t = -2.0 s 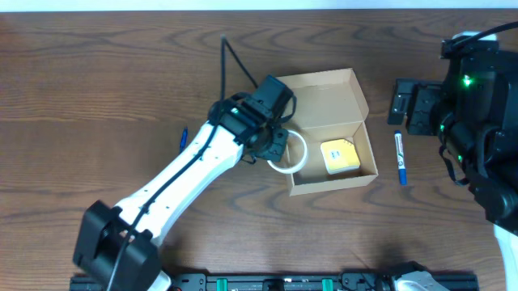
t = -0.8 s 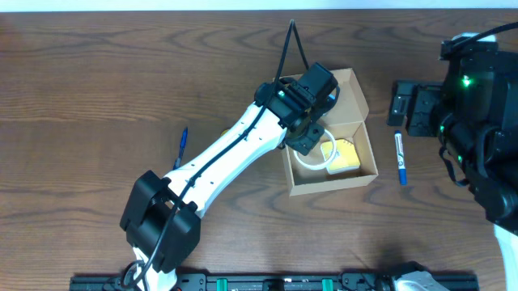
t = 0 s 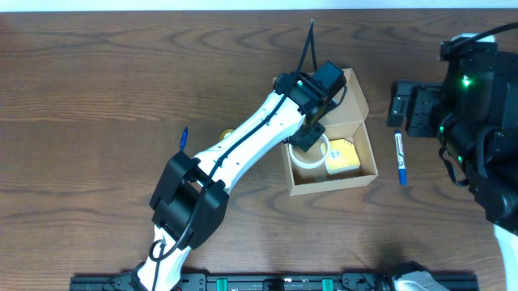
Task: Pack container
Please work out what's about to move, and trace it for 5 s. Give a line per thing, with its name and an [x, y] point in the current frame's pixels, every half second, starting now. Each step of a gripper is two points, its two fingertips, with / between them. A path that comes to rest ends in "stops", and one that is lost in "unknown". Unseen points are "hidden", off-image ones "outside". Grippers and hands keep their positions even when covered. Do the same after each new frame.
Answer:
white tape ring: [309, 150] [304, 159] stops
robot's left gripper: [295, 136]/[296, 137] [290, 132]/[296, 138] [289, 131]/[296, 137] [280, 114]/[283, 116] [250, 105]/[252, 105] [242, 117]/[243, 118] [237, 135]/[237, 135] [233, 138]/[235, 138] [216, 134]/[220, 134] [218, 140]/[228, 141] [220, 137]/[230, 138]
robot's right gripper: [395, 85]/[458, 88] [395, 89]/[457, 91] [395, 89]/[457, 91] [397, 96]/[460, 98] [402, 99]/[465, 102] [402, 101]/[465, 104] [402, 100]/[465, 103] [402, 105]/[465, 107] [401, 107]/[464, 109] [398, 104]/[460, 106] [396, 105]/[458, 107]

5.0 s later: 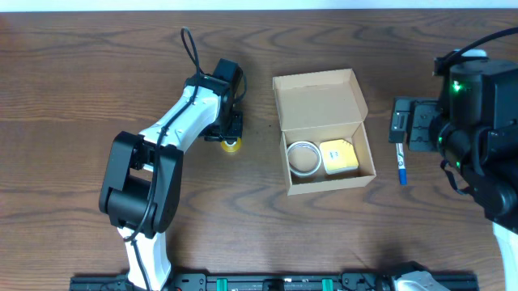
white tape ring: [304, 159] [304, 159] [304, 159] [304, 159] [304, 159] hidden hidden [299, 171] stops
small yellow tape roll: [231, 141] [231, 143] [231, 145] [240, 112] hidden hidden [301, 189] stops
open cardboard box: [324, 133] [324, 133] [324, 133] [324, 133] [324, 133] [324, 133] [316, 145] stops
yellow sticky note pad: [339, 156] [339, 156] [339, 156] [339, 156] [339, 156] [339, 156] [333, 166] stops
robot's left gripper: [220, 137]/[230, 138] [219, 141]/[230, 142] [222, 144]/[224, 144] [234, 107]/[236, 107] [299, 130]/[300, 131] [306, 165]/[307, 166] [297, 179]/[298, 180] [301, 167]/[314, 175] [305, 130]/[319, 139] [230, 97]/[242, 101] [172, 96]/[184, 96]
robot's right gripper: [396, 105]/[458, 107] [396, 107]/[458, 108] [396, 105]/[458, 107] [396, 103]/[457, 105] [396, 108]/[457, 109] [396, 108]/[457, 109] [396, 108]/[457, 110] [396, 106]/[457, 108] [397, 107]/[459, 109] [431, 99]/[490, 113] [422, 126]/[466, 144]

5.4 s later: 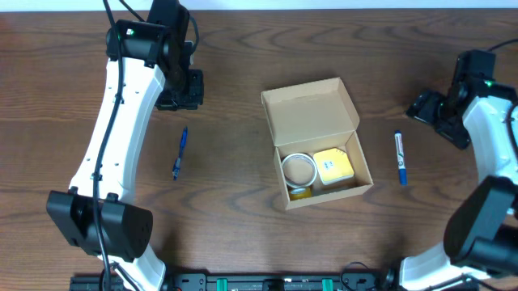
correction tape dispenser: hidden hidden [422, 116] [422, 116] [422, 116] [422, 116] [421, 114] [416, 108] [411, 102] stops
robot's right gripper: [415, 114]/[449, 136] [431, 78]/[448, 113] [419, 84]/[430, 118] [418, 94]/[429, 128] [427, 102]/[434, 137] [433, 102]/[439, 134] [434, 104]/[437, 123] [418, 90]/[425, 108] [409, 85]/[420, 106] [411, 87]/[424, 108] [410, 95]/[424, 116]

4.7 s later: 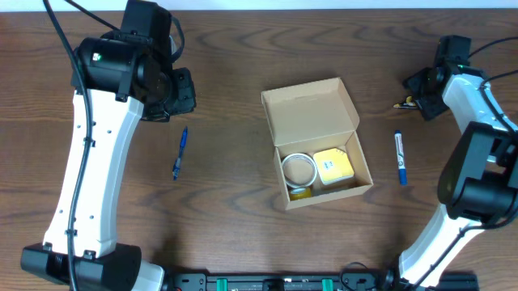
robot's right gripper: [412, 88]/[425, 109] [411, 99]/[425, 120] [415, 94]/[429, 117] [410, 94]/[425, 115] [411, 95]/[422, 110] [404, 73]/[418, 88] [406, 77]/[421, 92] [405, 83]/[421, 99] [403, 88]/[419, 104] [407, 92]/[420, 106] [405, 93]/[419, 107]

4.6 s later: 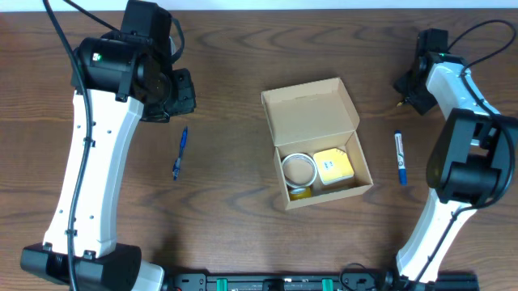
correction tape dispenser: [411, 95] [414, 95] [413, 85] [412, 69] hidden hidden hidden hidden [356, 170] [352, 169] [344, 171]
robot's right gripper: [407, 91]/[421, 106] [409, 95]/[416, 101] [407, 90]/[414, 97] [405, 46]/[415, 52] [382, 62]/[396, 64] [344, 118]/[358, 115] [326, 162]/[338, 159] [331, 178]/[342, 175] [346, 173]/[358, 172] [342, 170]/[361, 169] [337, 168]/[363, 167]

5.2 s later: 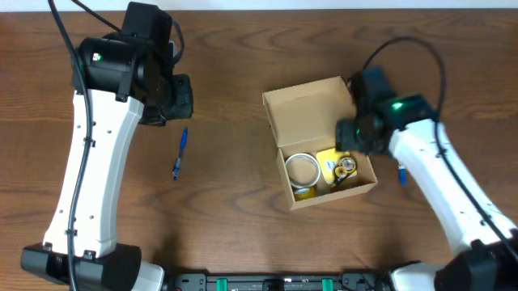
robot's left gripper: [166, 110]/[185, 108] [166, 107]/[185, 105] [165, 108]/[186, 106] [164, 111]/[185, 109] [164, 111]/[185, 110] [164, 113]/[185, 112] [164, 113]/[185, 112] [165, 113]/[184, 112] [170, 110]/[189, 109] [177, 112]/[196, 110] [182, 112]/[201, 111]
robot's right gripper: [342, 144]/[372, 145] [379, 147]/[408, 156] [376, 159]/[409, 167] [395, 152]/[427, 161] [393, 156]/[412, 161] [392, 159]/[406, 163] [389, 158]/[406, 163] [385, 141]/[414, 150] [366, 76]/[412, 75] [330, 89]/[375, 76] [332, 105]/[372, 92]

